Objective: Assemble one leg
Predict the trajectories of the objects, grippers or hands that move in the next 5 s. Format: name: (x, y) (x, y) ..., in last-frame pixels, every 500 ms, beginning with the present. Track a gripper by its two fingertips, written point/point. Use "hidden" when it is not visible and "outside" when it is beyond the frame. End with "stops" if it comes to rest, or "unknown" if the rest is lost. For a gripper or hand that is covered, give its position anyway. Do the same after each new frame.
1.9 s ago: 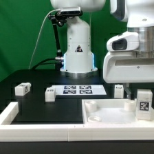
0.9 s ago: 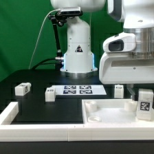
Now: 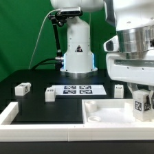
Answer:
white table leg with tags: (142, 106) (146, 105) (144, 105) (143, 106) (143, 106) (143, 106) (144, 106) (143, 106) (143, 106) (145, 107) (145, 107)
gripper: (141, 101)/(149, 103) (149, 100)/(152, 103) (149, 100)/(150, 105) (143, 96)/outside (133, 98)/outside (131, 100)/outside (137, 99)/(151, 99) (136, 99)/(150, 100) (137, 98)/(148, 101) (140, 97)/(145, 101) (146, 97)/(145, 102)

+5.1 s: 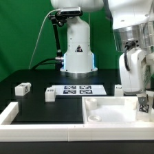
white table leg with tags: (145, 107) (143, 107) (142, 107) (142, 107) (141, 106) (134, 106) (133, 105) stops
white square tabletop: (117, 111) (117, 112) (116, 113) (116, 113) (116, 113) (111, 111) (110, 111) stops
gripper: (147, 98)/(144, 102) (147, 95)/(145, 105) (138, 94)/(153, 103) (131, 96)/outside (118, 104)/(148, 104) (127, 104)/(139, 104) (133, 104)/(133, 104) (133, 104)/(134, 104) (121, 104)/(143, 104) (115, 104)/(144, 104) (117, 101)/(145, 101)

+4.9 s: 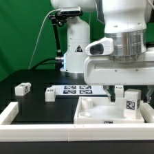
white table leg with tags: (132, 104) (133, 104) (136, 103) (137, 103) (137, 103) (137, 103) (137, 103) (137, 103) (137, 103) (137, 104) (138, 104)
white square tabletop: (109, 110) (109, 110) (109, 111) (109, 111) (109, 111) (109, 111) (109, 111) (109, 111) (110, 111) (113, 110) (114, 111)
gripper: (116, 102)/(144, 102) (125, 100)/(149, 100) (135, 100)/(139, 100) (137, 100)/(137, 100) (127, 100)/(148, 100) (124, 101)/(153, 98) (122, 103)/(150, 100) (124, 103)/(151, 101) (131, 103)/(144, 102) (131, 103)/(143, 104) (133, 103)/(142, 106)

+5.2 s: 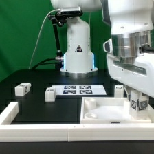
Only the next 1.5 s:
gripper: (135, 102)/(141, 106) (139, 102)/(139, 107) (138, 102)/(135, 107) (139, 100)/(134, 109)

